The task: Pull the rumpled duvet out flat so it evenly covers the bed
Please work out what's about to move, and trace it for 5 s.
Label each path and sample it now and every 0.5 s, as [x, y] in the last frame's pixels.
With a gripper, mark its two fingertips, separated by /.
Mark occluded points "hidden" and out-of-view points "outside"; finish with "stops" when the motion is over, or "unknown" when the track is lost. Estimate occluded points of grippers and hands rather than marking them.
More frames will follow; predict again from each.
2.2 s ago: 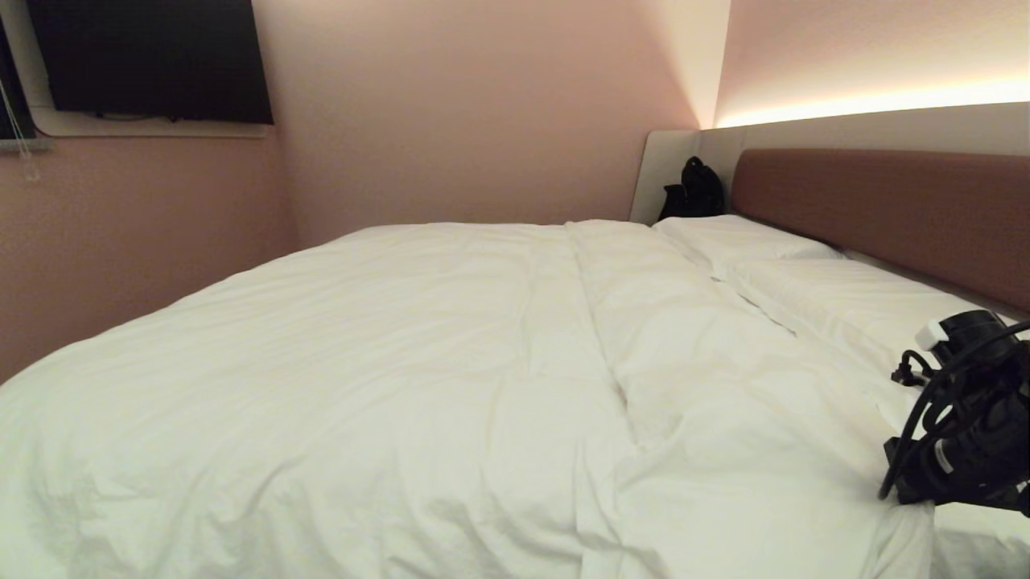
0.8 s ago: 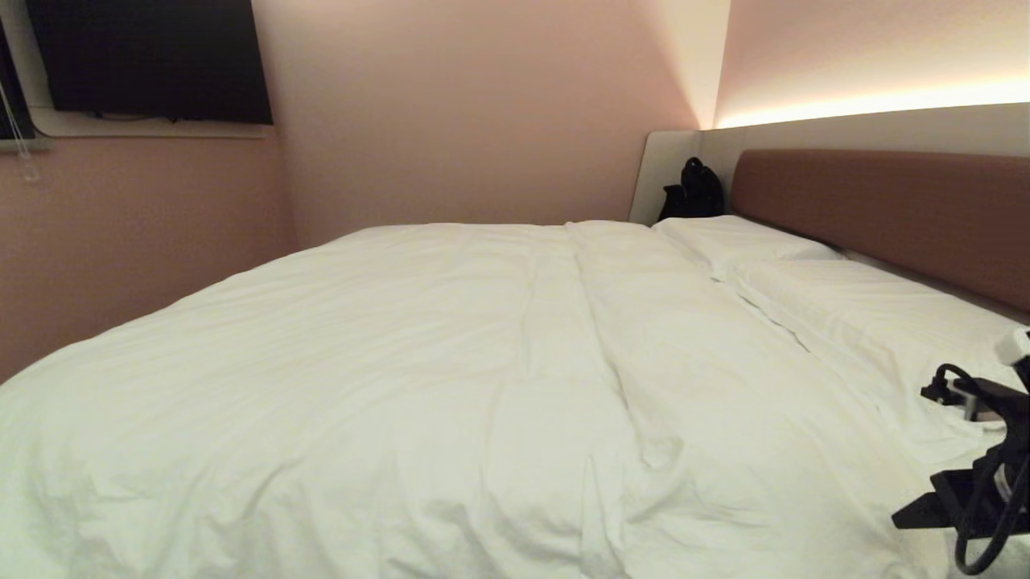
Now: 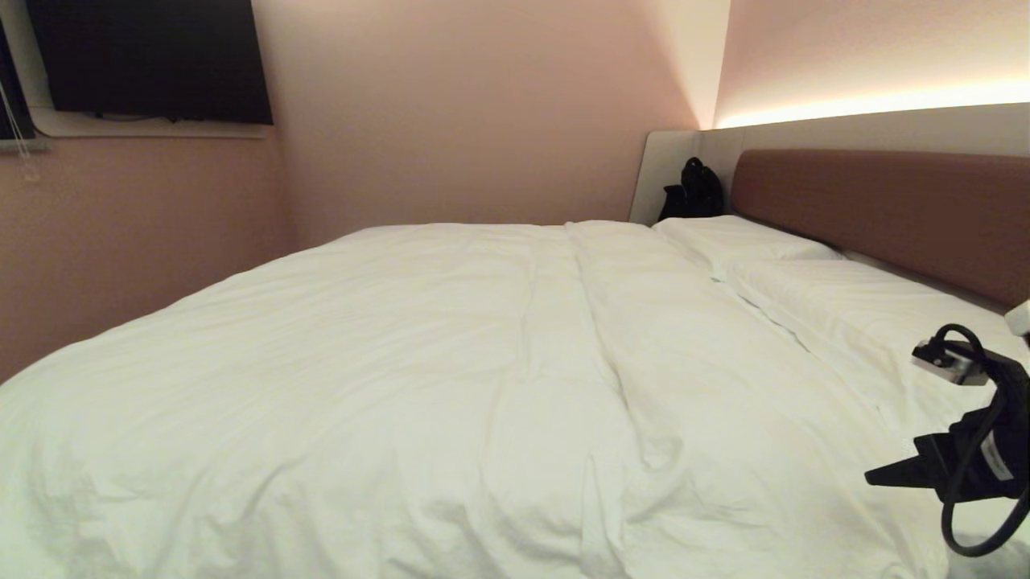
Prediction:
robot's right gripper: [867, 477]/[889, 475] [860, 472]/[861, 472] [917, 507]/[918, 507] [913, 524]/[914, 524] [889, 552]/[889, 552] outside [840, 536]/[854, 525] [837, 550]/[881, 520] outside/[898, 567] [816, 571]/[869, 534] [803, 570]/[855, 535]

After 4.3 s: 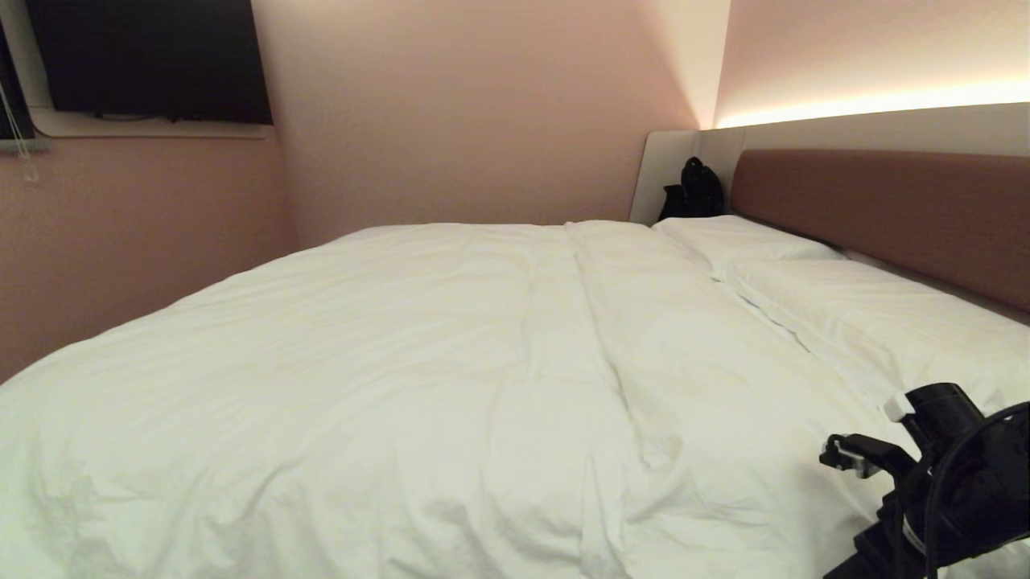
robot's right gripper: outside/[878, 543] [808, 572]/[861, 536] [803, 561]/[839, 538] [810, 547]/[810, 547] [833, 554]/[833, 553] [900, 568]/[900, 568] outside outside outside outside/[958, 559] [932, 513]/[965, 502]

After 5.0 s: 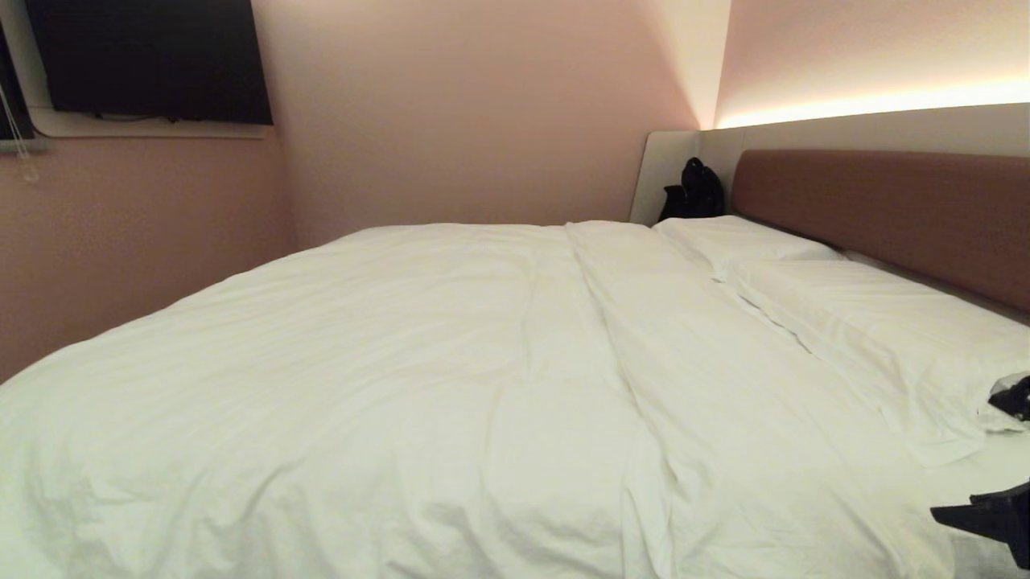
robot's right gripper: [932, 513]/[965, 502] [967, 487]/[968, 487] [1015, 489]/[1015, 489] outside outside outside outside outside outside stops

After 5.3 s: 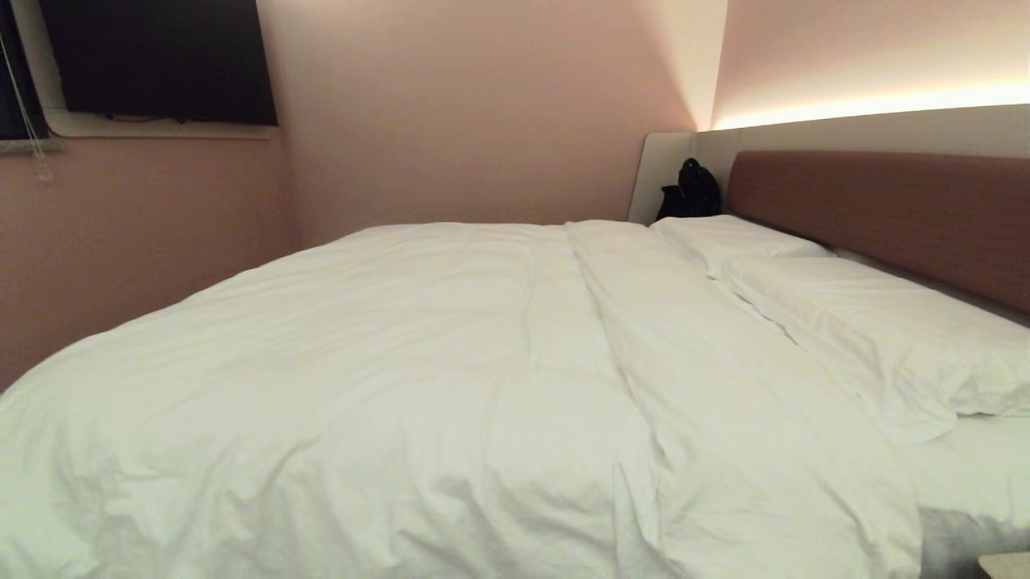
white duvet: [478, 417] [455, 415] [455, 415] [461, 414] [489, 413] [538, 412] [585, 411] [619, 409] [645, 406] [670, 403] [691, 401]

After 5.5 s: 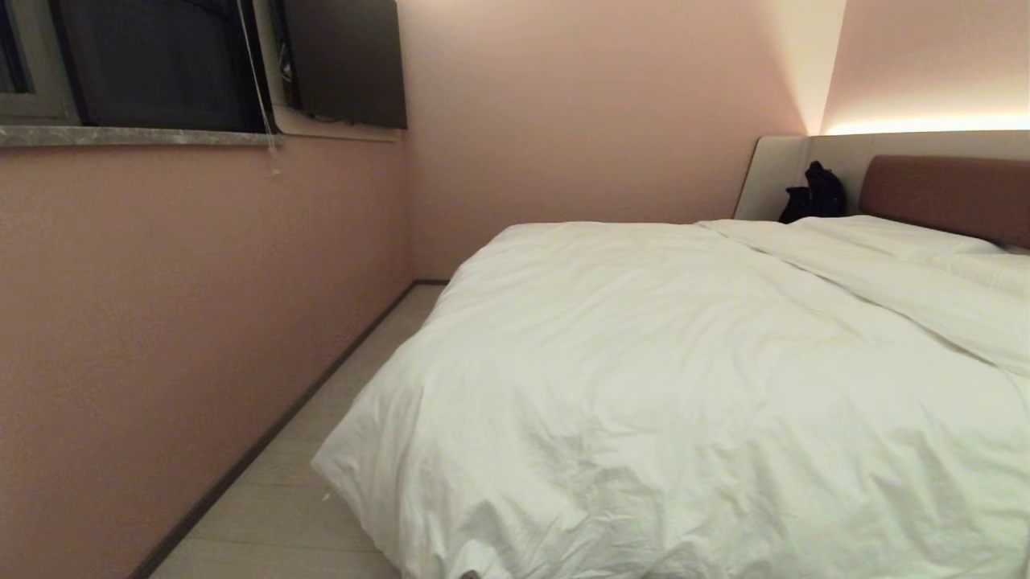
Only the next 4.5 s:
white duvet: [713, 399] [735, 395] [754, 393] [771, 392] [787, 391] [799, 390] [800, 387] [797, 381] stops

